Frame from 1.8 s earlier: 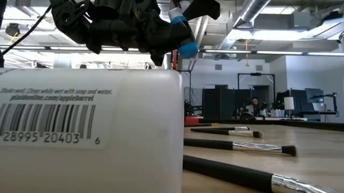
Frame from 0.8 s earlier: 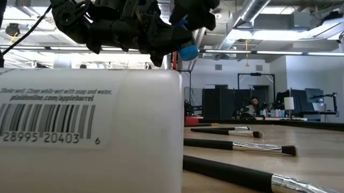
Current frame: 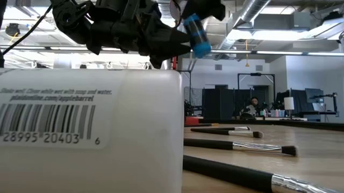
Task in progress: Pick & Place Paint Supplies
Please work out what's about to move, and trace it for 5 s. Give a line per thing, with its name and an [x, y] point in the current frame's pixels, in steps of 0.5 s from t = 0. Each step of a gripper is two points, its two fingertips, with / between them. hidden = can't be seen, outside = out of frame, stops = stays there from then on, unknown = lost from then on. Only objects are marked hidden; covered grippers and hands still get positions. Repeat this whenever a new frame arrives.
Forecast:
light blue paint bottle: [195, 32] [229, 10] [264, 1] hidden hidden hidden hidden hidden hidden hidden hidden
clear plastic container: [343, 44] [343, 44] [343, 44] [343, 44] [343, 44] [343, 44] [343, 44] [343, 44] [343, 44] [341, 52] [339, 61]
robot's left gripper: [191, 48]/[189, 38] [190, 57]/[189, 42] [191, 51]/[191, 35] [193, 42]/[192, 22] [190, 31]/[194, 7] [183, 15]/outside [200, 16]/outside [201, 7]/outside stops
robot's right gripper: [184, 18]/[186, 24] outside/[217, 2] outside outside outside outside outside outside outside outside outside

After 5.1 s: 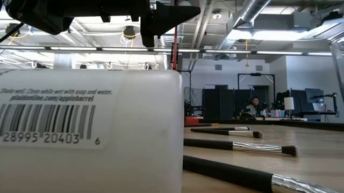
robot's left gripper: [201, 8]/outside [201, 9]/outside [201, 11]/outside [202, 9]/outside outside [205, 3]/outside [205, 6]/outside [205, 9]/outside [204, 9]/outside [204, 11]/outside [182, 17]/outside

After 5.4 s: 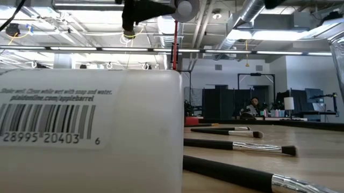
robot's left gripper: [177, 9]/outside [180, 26]/[189, 3] [147, 65]/[155, 46] [125, 88]/[129, 76] [81, 104]/[89, 103] [82, 96]/[87, 98] [58, 83]/[63, 83] [29, 101]/[42, 104] [26, 108]/[39, 112] [23, 116]/[37, 120] [34, 123]/[41, 124]

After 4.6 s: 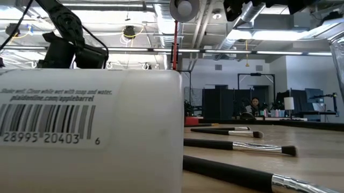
robot's left gripper: [28, 119]/[41, 122] [36, 122]/[42, 123] [71, 123]/[76, 122] [89, 120]/[94, 119] [85, 121]/[96, 118] [71, 123]/[84, 120] [58, 124]/[71, 121] [54, 124]/[66, 121] [60, 124]/[67, 122] [62, 124]/[68, 122] [85, 121]/[89, 119]

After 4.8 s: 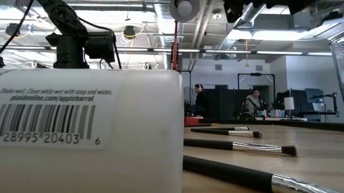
dark blue paint bottle: hidden hidden hidden hidden [161, 1] [170, 4] [175, 9] [176, 14] [177, 19] [176, 23] [187, 17]
robot's left gripper: [72, 123]/[76, 122] [107, 114]/[111, 112] [160, 51]/[162, 45] outside [166, 3]/outside [176, 14]/[176, 5] [178, 27]/[179, 19] [178, 31]/[179, 23] [178, 38]/[179, 30] [175, 44]/[176, 37] [175, 45]/[176, 37]
robot's right gripper: outside outside outside outside outside outside outside outside/[176, 8] outside/[170, 21] outside/[174, 20] [179, 9]/[176, 19]

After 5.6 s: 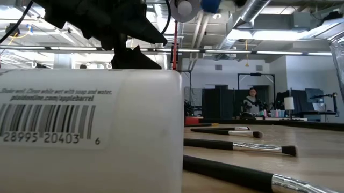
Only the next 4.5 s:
robot's left gripper: [161, 69]/[166, 46] [161, 69]/[167, 46] [152, 55]/[161, 26] [153, 50]/[162, 15] stops

